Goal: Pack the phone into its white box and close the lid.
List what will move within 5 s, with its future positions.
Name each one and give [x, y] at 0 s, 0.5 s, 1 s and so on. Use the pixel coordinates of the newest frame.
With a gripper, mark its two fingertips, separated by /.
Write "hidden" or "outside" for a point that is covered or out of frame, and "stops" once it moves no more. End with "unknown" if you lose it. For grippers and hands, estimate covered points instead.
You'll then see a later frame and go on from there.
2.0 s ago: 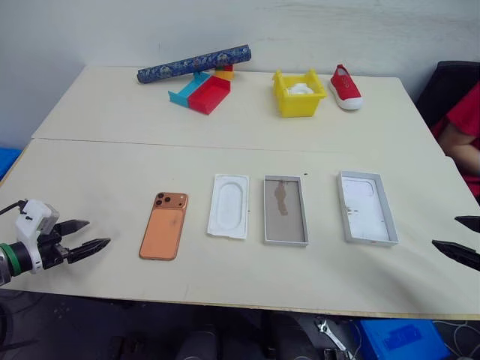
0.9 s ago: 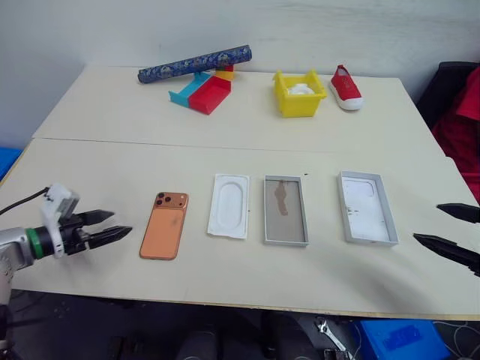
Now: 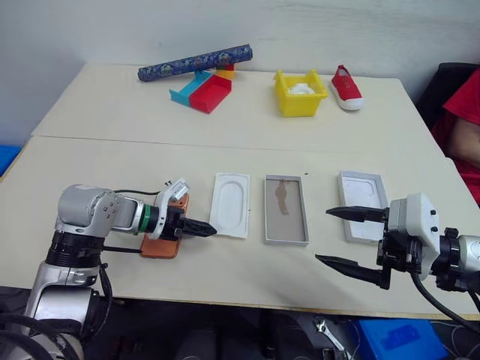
white insert tray: [230, 205] [238, 204] [245, 202] [247, 195] [299, 196] [294, 204] [292, 208] [290, 208] [288, 208] [283, 208] [279, 208]
left gripper: [217, 232]/[213, 232] [230, 227]/[227, 228] [233, 227]/[230, 227] [229, 220]/[227, 220] [280, 216]/[277, 218] [277, 221]/[275, 222] [276, 222]/[273, 222] [269, 215]/[257, 203] [259, 216]/[249, 194] [255, 219]/[246, 192] [251, 221]/[244, 190]
right gripper: [315, 256]/[325, 211] [313, 259]/[324, 214] [313, 261]/[324, 218] [317, 261]/[328, 218] [329, 259]/[343, 221] [329, 261]/[345, 222] [328, 257]/[345, 218] [322, 252]/[337, 213] [308, 234]/[321, 204] [293, 214]/[302, 198] [279, 195]/[282, 192]

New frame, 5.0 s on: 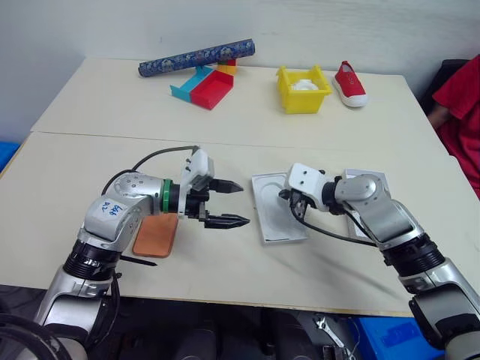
white insert tray: [279, 208] [279, 209] [278, 210] [280, 211] [289, 214] [292, 216] [283, 215] [288, 217] [289, 217] [295, 215] [298, 215]
orange phone: [158, 223] [157, 224] [155, 224] [159, 224] [179, 223] [198, 224] [190, 227] [199, 221] [198, 220] [206, 214] [276, 209]
white box base with grey interior: [279, 209] [279, 210] [278, 212] [280, 213] [289, 215] [292, 218] [283, 217] [288, 218] [289, 218] [295, 218] [298, 218]
white box lid with phone picture: [371, 205] [369, 205] [367, 205] [368, 205] [376, 209] [381, 212] [371, 209] [379, 214] [380, 214] [386, 215] [391, 218]
left gripper: [251, 221]/[244, 190] [212, 227]/[206, 207] [164, 234]/[158, 227] [145, 235]/[140, 238] [181, 230]/[173, 234] [199, 234]/[191, 237] [192, 236]/[185, 238] [211, 231]/[206, 233] [212, 229]/[209, 232] [213, 234]/[209, 236] [283, 232]/[278, 234]
right gripper: [279, 195]/[282, 192] [258, 208]/[260, 205] [231, 222]/[234, 219] [211, 232]/[214, 229] [207, 232]/[209, 229] [213, 227]/[215, 225] [217, 229]/[219, 227] [217, 229]/[218, 227] [215, 230]/[216, 228] [231, 207]/[233, 204] [313, 240]/[329, 202]

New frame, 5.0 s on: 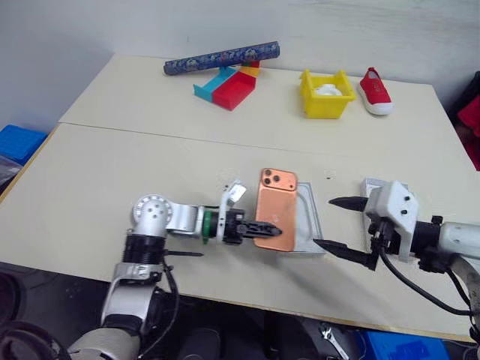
orange phone: [276, 209] [290, 210] [294, 213] [297, 215] [297, 215] [302, 214] [303, 216] [301, 217] [301, 217] [296, 215] [294, 214]
white box lid with phone picture: [391, 218] [390, 216] [390, 216] [391, 217] [392, 217] [393, 218] [393, 218] [392, 217] [392, 217] [386, 213] [339, 190]
left gripper: [283, 232]/[278, 234] [301, 232]/[296, 234] [309, 234]/[304, 237] [318, 236]/[312, 239] [314, 239]/[308, 242] [312, 240]/[306, 243] [300, 245]/[294, 246] [271, 219]/[263, 202] [260, 224]/[260, 186] [264, 217]/[263, 177] [253, 219]/[251, 181]
right gripper: [313, 240]/[329, 202] [318, 239]/[336, 204] [321, 236]/[341, 203] [324, 233]/[346, 201] [324, 232]/[347, 200] [325, 232]/[348, 200] [325, 233]/[349, 202] [329, 234]/[355, 208] [347, 211]/[379, 205] [348, 220]/[366, 215] [321, 198]/[332, 197]

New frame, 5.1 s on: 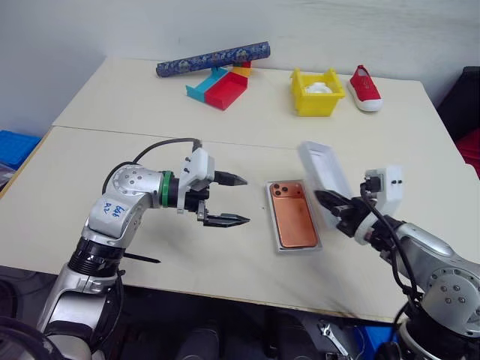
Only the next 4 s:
orange phone: [293, 214] [293, 214] [293, 214] [296, 215] [299, 215] [304, 216] hidden hidden hidden
white box base with grey interior: [293, 216] [293, 216] [293, 216] [296, 216] [299, 217] [304, 218] stops
white box lid with phone picture: [328, 184] [267, 198] [262, 208] [280, 211] [297, 220] [300, 220] [304, 216] stops
left gripper: [251, 220]/[248, 183] [233, 221]/[229, 187] [239, 216]/[237, 207] [267, 211]/[265, 208] [276, 209]/[273, 206] [253, 219]/[251, 215] [270, 207]/[268, 204] [283, 205]/[281, 201] [301, 206]/[298, 202]
right gripper: [314, 192]/[325, 192] [261, 196]/[267, 199] [257, 203]/[261, 208] [283, 205]/[289, 209] [321, 226]/[328, 225] [301, 271]/[305, 264] [300, 260]/[302, 256] [303, 251]/[306, 248] [311, 242]/[313, 239]

